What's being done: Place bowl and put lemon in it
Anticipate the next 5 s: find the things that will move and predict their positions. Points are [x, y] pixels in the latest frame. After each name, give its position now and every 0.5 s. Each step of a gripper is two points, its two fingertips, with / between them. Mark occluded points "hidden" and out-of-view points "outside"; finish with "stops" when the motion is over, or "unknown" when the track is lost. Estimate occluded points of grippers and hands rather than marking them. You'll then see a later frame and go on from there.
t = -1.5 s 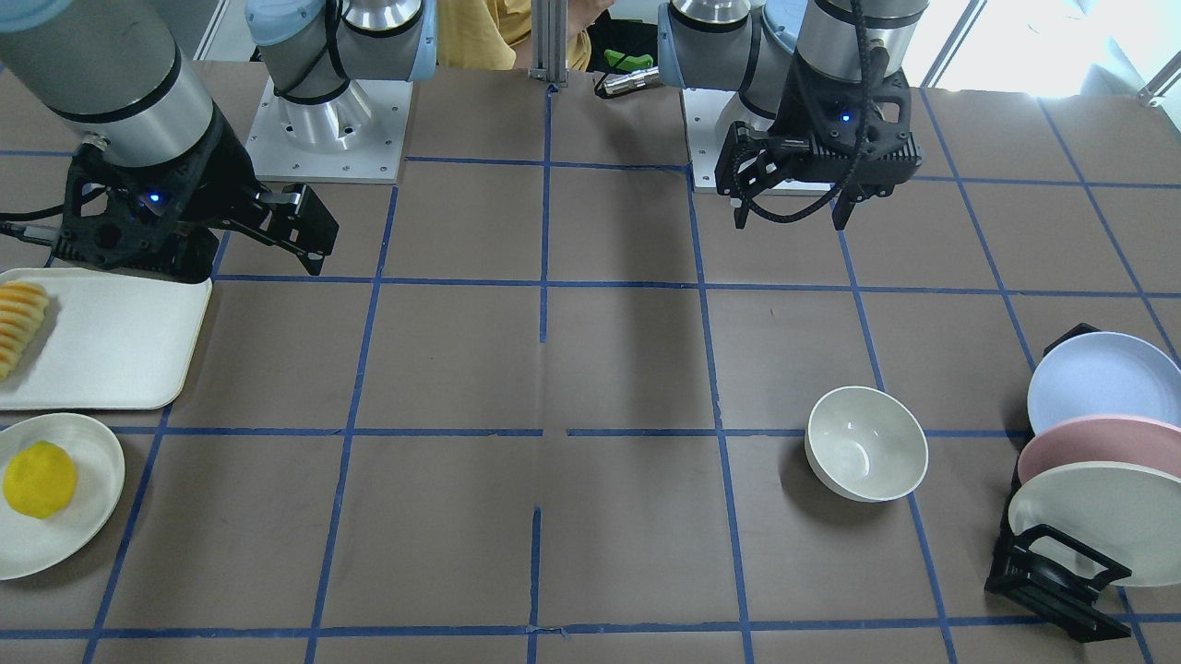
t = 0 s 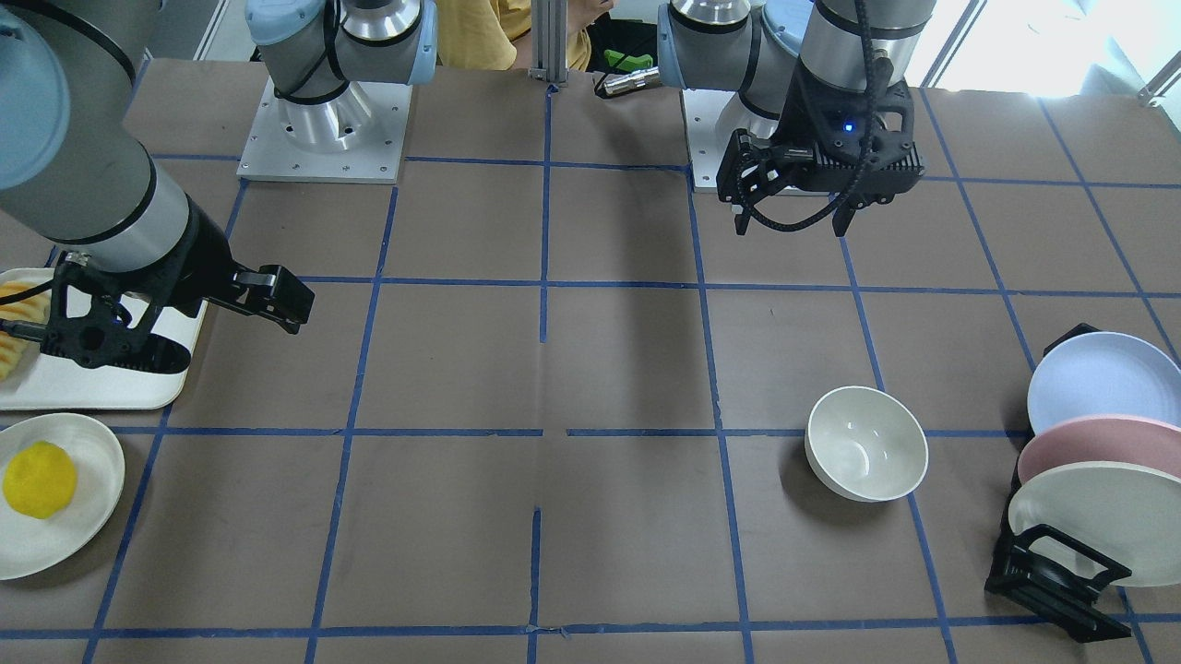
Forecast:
robot's right gripper: [294, 322]/[202, 307] [291, 327]/[198, 313] [291, 321]/[199, 306] [293, 312]/[199, 297] [291, 313]/[197, 298] [291, 319]/[198, 305] [229, 373]/[138, 363] [121, 428]/[31, 434] [70, 452]/outside [51, 474]/outside [54, 477]/outside

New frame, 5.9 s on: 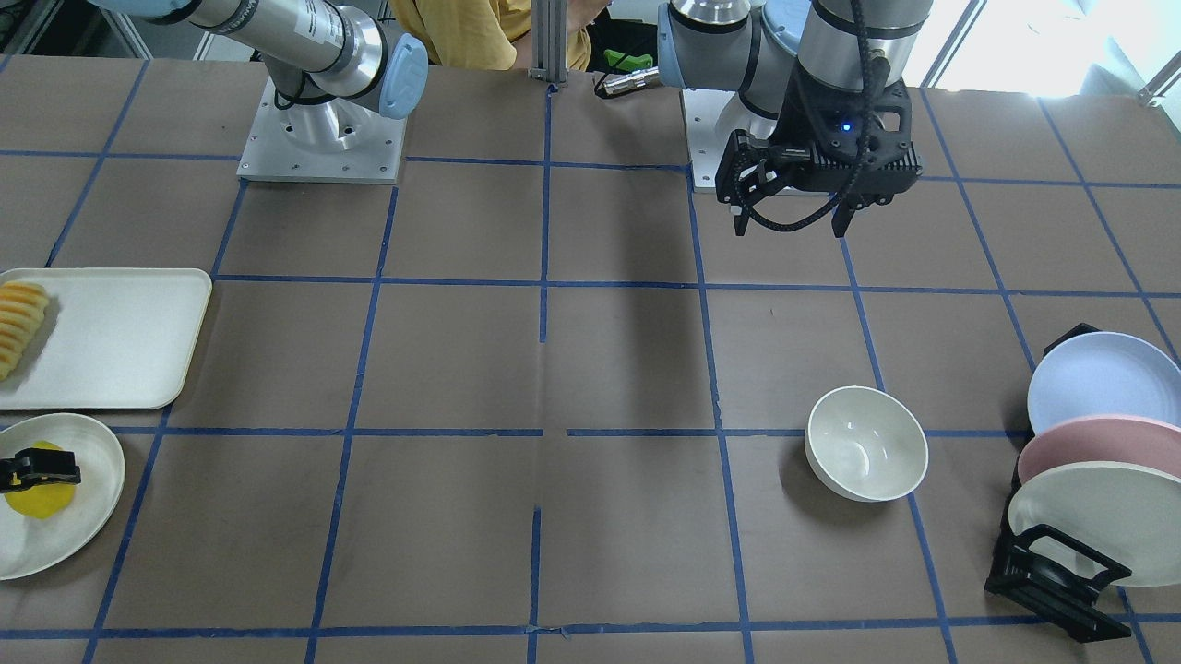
white bowl: [865, 443] [865, 443] [865, 443] [865, 443] [865, 443] [865, 443] [865, 443] [850, 442] [813, 441] [744, 434] [643, 422]
yellow lemon: [39, 480] [39, 480] [39, 480] [39, 480] [43, 452] [48, 425] [73, 396] [123, 372] [176, 358] [220, 348] [254, 343]
robot's left gripper: [831, 233]/[742, 231] [831, 233]/[743, 231] [843, 240]/[755, 240] [975, 336]/[897, 347] [976, 418]/[904, 423] [949, 444]/[882, 444] [932, 447]/[878, 444] [907, 448]/[896, 448] [875, 455]/[875, 455] [767, 445]/[767, 445] [633, 420]/[633, 420]
robot's right gripper: [73, 473]/outside [77, 473]/[1, 494] [78, 475]/[4, 494] [72, 477]/[20, 491] [66, 468]/[14, 481] [71, 433]/[18, 444] [108, 399]/[54, 406] [188, 376]/[132, 380] [236, 362]/[180, 368] [244, 356]/[188, 361] [278, 350]/[222, 354]

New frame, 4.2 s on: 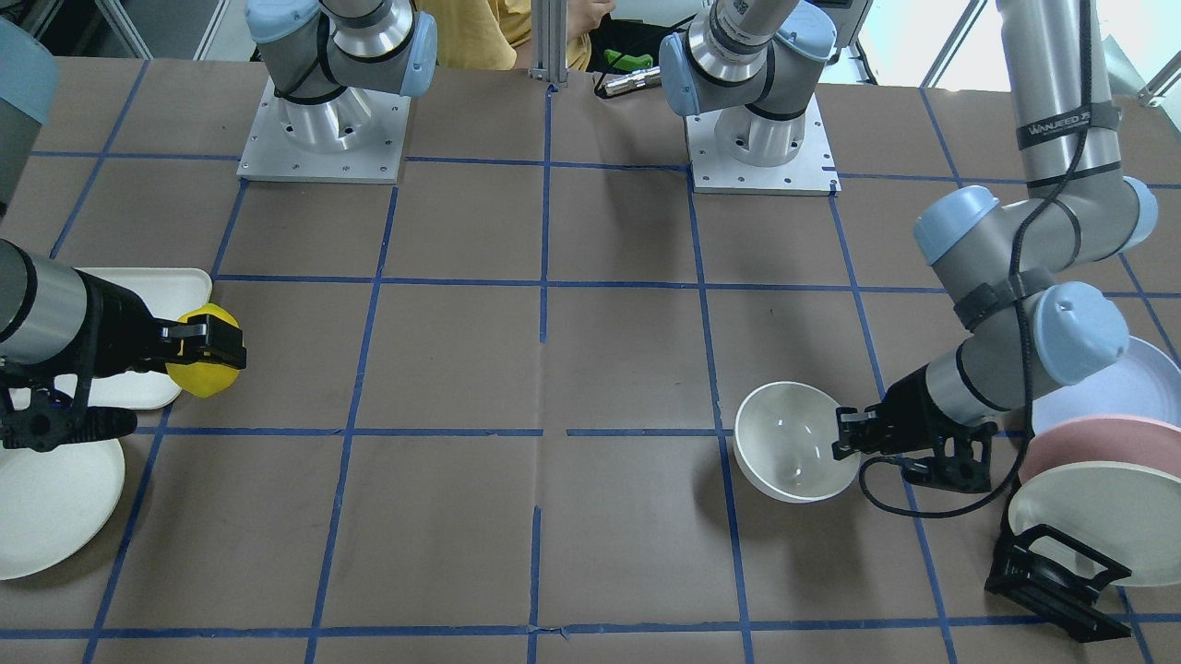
white bowl: [795, 441] [694, 428] [593, 415] [547, 411] stops
yellow lemon: [203, 350] [237, 345] [270, 340] [309, 336] [364, 342] [436, 364] [512, 395] [539, 411] [545, 420] stops
robot's left gripper: [836, 452]/[836, 452] [686, 430]/[686, 430] [612, 413]/[612, 413] [599, 412]/[599, 412] [656, 421]/[607, 424] [800, 380]/[724, 373] [838, 271]/[751, 259] [826, 238]/[738, 225] [845, 225]/[754, 216] stops
robot's right gripper: [242, 358]/[185, 363] [251, 353]/[195, 360] [308, 347]/[251, 351] [346, 343]/[289, 346] [391, 347]/[334, 349] [475, 371]/[420, 371] [543, 400]/[493, 399] [568, 407]/[521, 407] [582, 406]/[526, 406] [569, 400]/[497, 402] [411, 378]/[331, 368]

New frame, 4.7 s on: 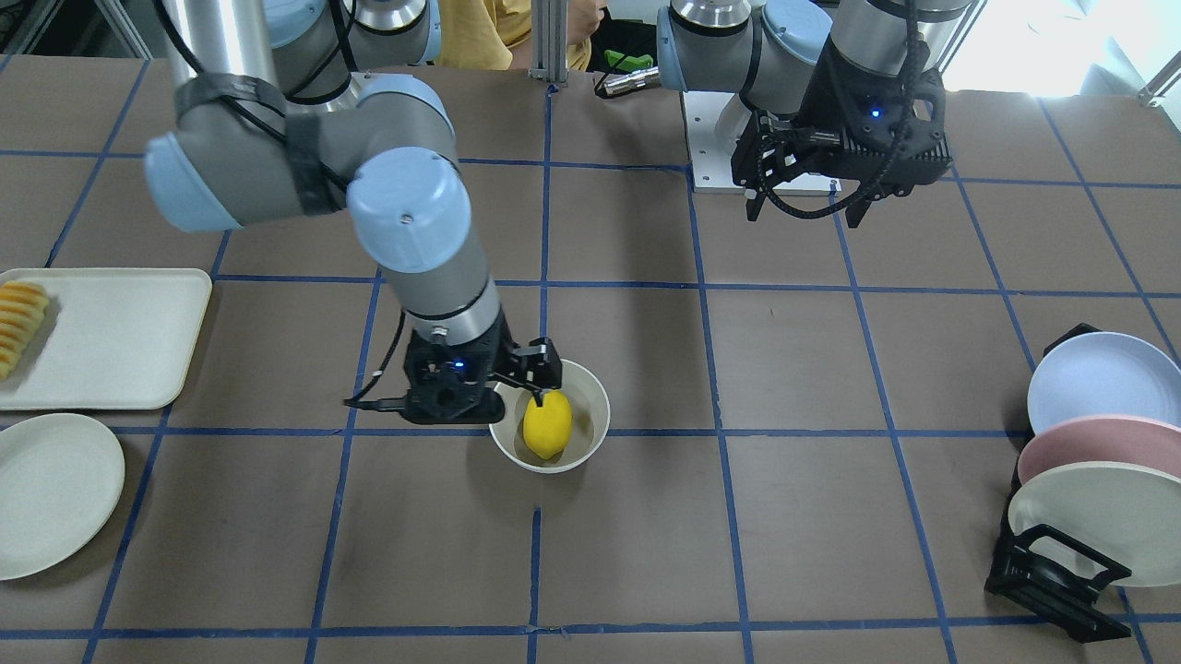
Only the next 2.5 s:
robot's right gripper: [535, 397]/[459, 398] [347, 360]/[266, 341] [296, 317]/[212, 292] [305, 292]/[218, 268] [325, 287]/[237, 266] [332, 287]/[244, 266]

